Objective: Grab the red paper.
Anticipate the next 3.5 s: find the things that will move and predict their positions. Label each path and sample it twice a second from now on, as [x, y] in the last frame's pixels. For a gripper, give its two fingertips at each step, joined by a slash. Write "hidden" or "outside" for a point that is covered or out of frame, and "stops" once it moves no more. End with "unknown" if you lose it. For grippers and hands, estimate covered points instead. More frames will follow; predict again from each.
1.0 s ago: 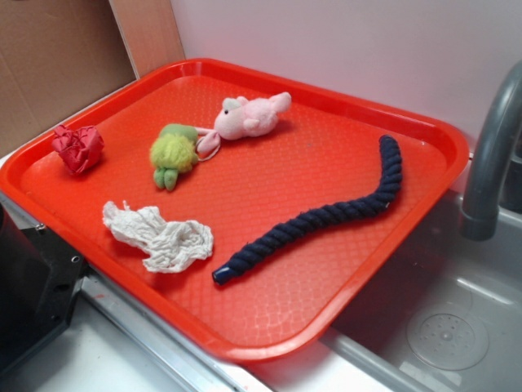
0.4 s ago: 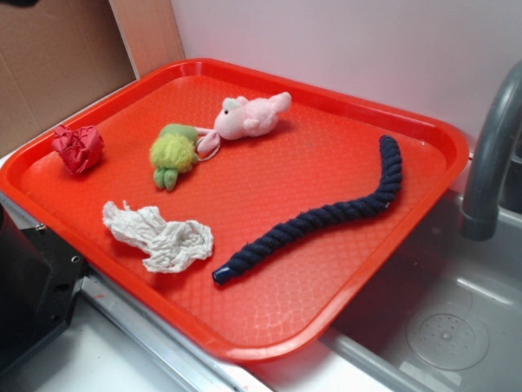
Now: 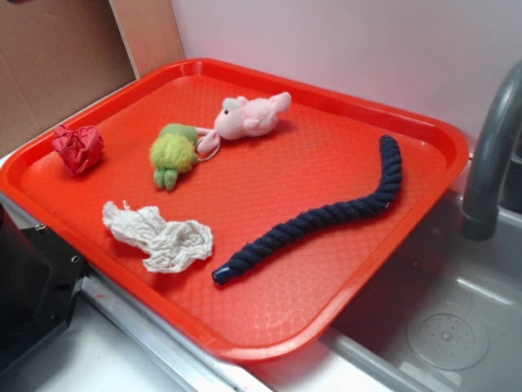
crumpled red paper: [78, 149] [78, 149] [78, 149] [79, 146] [77, 140] [85, 130] [93, 84] [96, 38]
robot's right gripper: outside outside/[59, 43] [40, 124]/[99, 98] [47, 152]/[104, 130] [58, 160]/[111, 142] [73, 154]/[110, 141] [91, 108]/[132, 100] [98, 43]/[138, 38]

